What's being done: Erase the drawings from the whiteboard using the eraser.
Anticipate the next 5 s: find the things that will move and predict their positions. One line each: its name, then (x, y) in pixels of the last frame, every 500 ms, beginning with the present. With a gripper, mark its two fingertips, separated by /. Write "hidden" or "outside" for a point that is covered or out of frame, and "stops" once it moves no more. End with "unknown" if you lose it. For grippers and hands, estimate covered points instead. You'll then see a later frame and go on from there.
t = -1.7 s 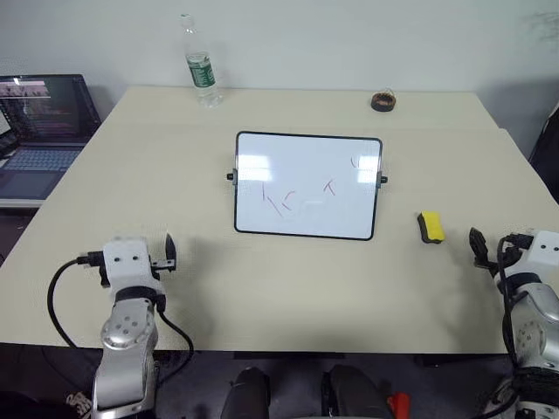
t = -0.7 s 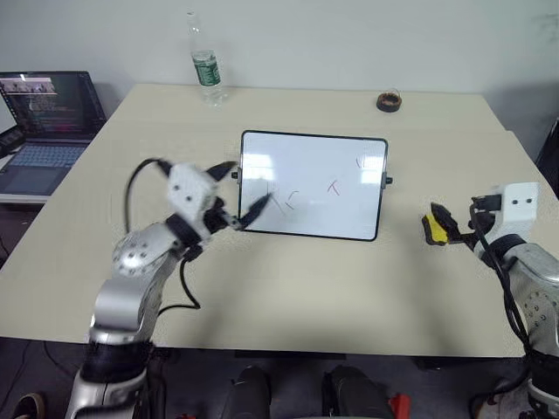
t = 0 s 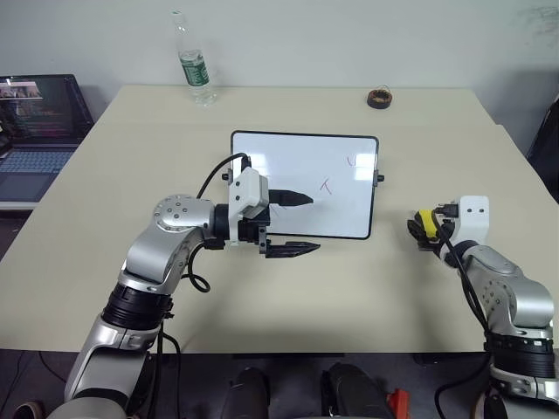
yellow and black eraser: (431, 227) (425, 220) (419, 212) (392, 189) (363, 163) (363, 156) (358, 172) (361, 176) (367, 195) (364, 217) (345, 175)
left gripper: (321, 246)/(314, 201) (308, 247)/(296, 206) (296, 248)/(278, 212) (287, 236)/(262, 206) (293, 214)/(264, 186) (300, 208)/(271, 179) (301, 212)/(272, 183) (299, 215)/(270, 187) (276, 222)/(246, 196) (249, 229)/(218, 208) (260, 232)/(231, 209)
right gripper: (408, 220)/(437, 215) (403, 212)/(430, 209) (398, 204)/(423, 203) (373, 182)/(397, 181) (348, 161)/(370, 156) (349, 155)/(370, 149) (345, 172)/(365, 165) (348, 175)/(368, 168) (350, 192)/(371, 187) (343, 213)/(366, 209) (328, 173)/(349, 167)

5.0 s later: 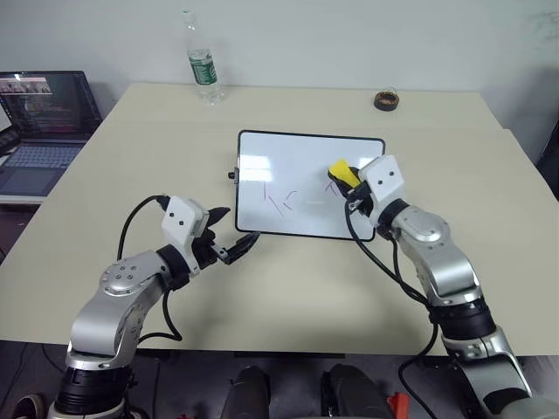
yellow and black eraser: (345, 175) (346, 185) (344, 195) (332, 203) (332, 203) (337, 204) (328, 226) (310, 222) (287, 207) (275, 212) (270, 199)
left gripper: (260, 232)/(231, 209) (259, 234)/(230, 210) (259, 236)/(230, 212) (262, 238)/(234, 215) (258, 230)/(227, 207) (241, 219)/(207, 199) (225, 223)/(189, 205) (218, 226)/(183, 208) (225, 229)/(191, 210) (229, 233)/(195, 213) (232, 234)/(199, 213)
right gripper: (328, 173)/(349, 167) (332, 184)/(351, 177) (332, 196)/(350, 187) (321, 206)/(338, 194) (317, 203)/(336, 193) (316, 201)/(339, 193) (307, 225)/(329, 215) (290, 223)/(311, 211) (274, 211)/(288, 197) (266, 218)/(273, 203) (263, 206)/(269, 189)

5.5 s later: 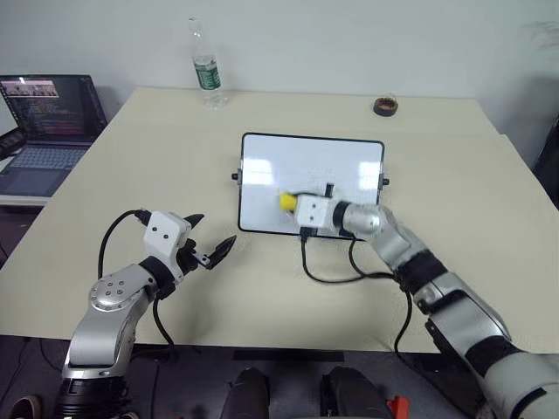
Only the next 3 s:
yellow and black eraser: (294, 203) (302, 193) (303, 215) (356, 223) (422, 226) (425, 226) (428, 225)
left gripper: (237, 235)/(204, 215) (238, 234)/(207, 214) (241, 231)/(210, 210) (294, 241)/(273, 209) (358, 254)/(352, 209) (308, 247)/(288, 215) (248, 230)/(213, 214)
right gripper: (286, 209)/(292, 194) (292, 198)/(298, 182) (294, 221)/(298, 204) (344, 224)/(356, 214) (408, 221)/(429, 218) (410, 209)/(443, 208) (416, 209)/(455, 212)

